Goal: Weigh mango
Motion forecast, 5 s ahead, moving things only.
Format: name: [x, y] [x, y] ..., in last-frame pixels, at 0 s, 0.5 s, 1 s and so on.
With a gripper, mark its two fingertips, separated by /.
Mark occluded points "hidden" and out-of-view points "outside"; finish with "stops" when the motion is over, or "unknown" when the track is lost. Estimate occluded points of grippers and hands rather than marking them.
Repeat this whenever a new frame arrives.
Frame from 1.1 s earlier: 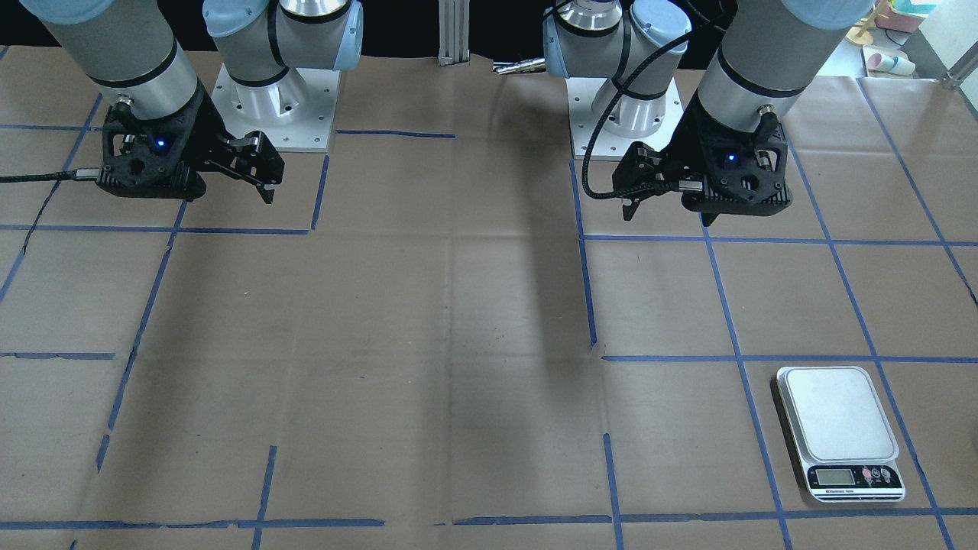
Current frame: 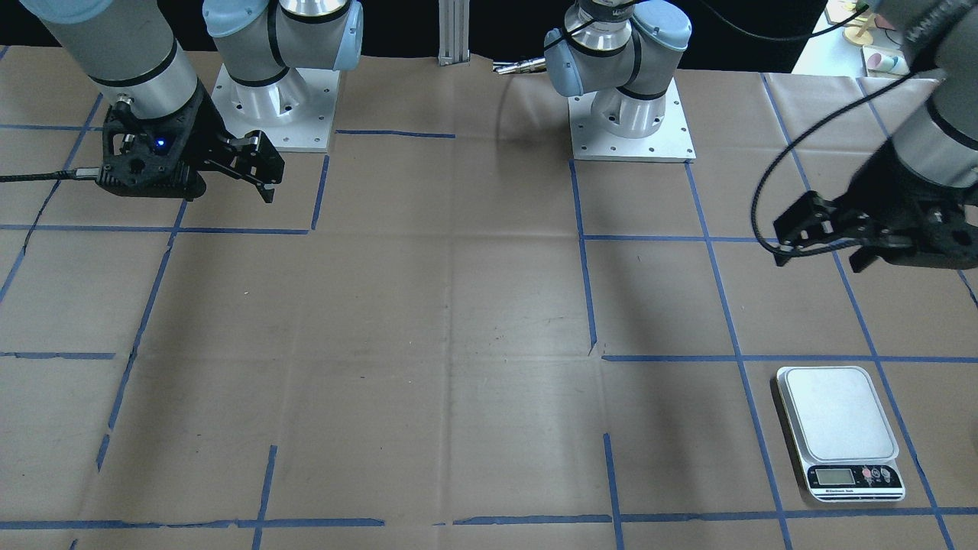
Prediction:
robot's left gripper: [848, 268]/[778, 262] outside/[954, 318] outside outside outside outside outside outside [911, 440]/[875, 440] [867, 438]/[833, 439] [876, 436]/[836, 438]

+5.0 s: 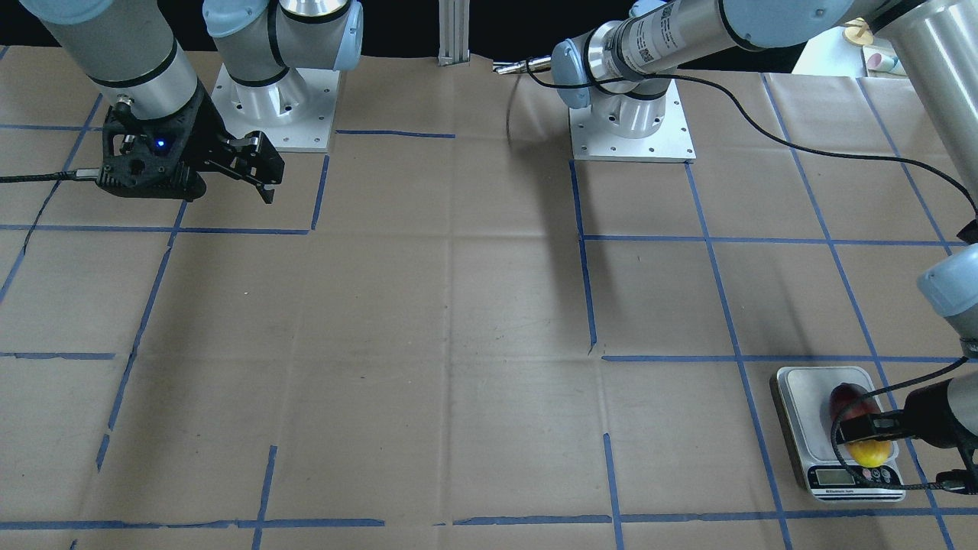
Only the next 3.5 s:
robot's left gripper: [876, 436]/[836, 438] [924, 413]/[867, 417] [907, 346]/[847, 359] [785, 283]/[720, 298] [699, 247]/[633, 253] [695, 232]/[628, 237] stops

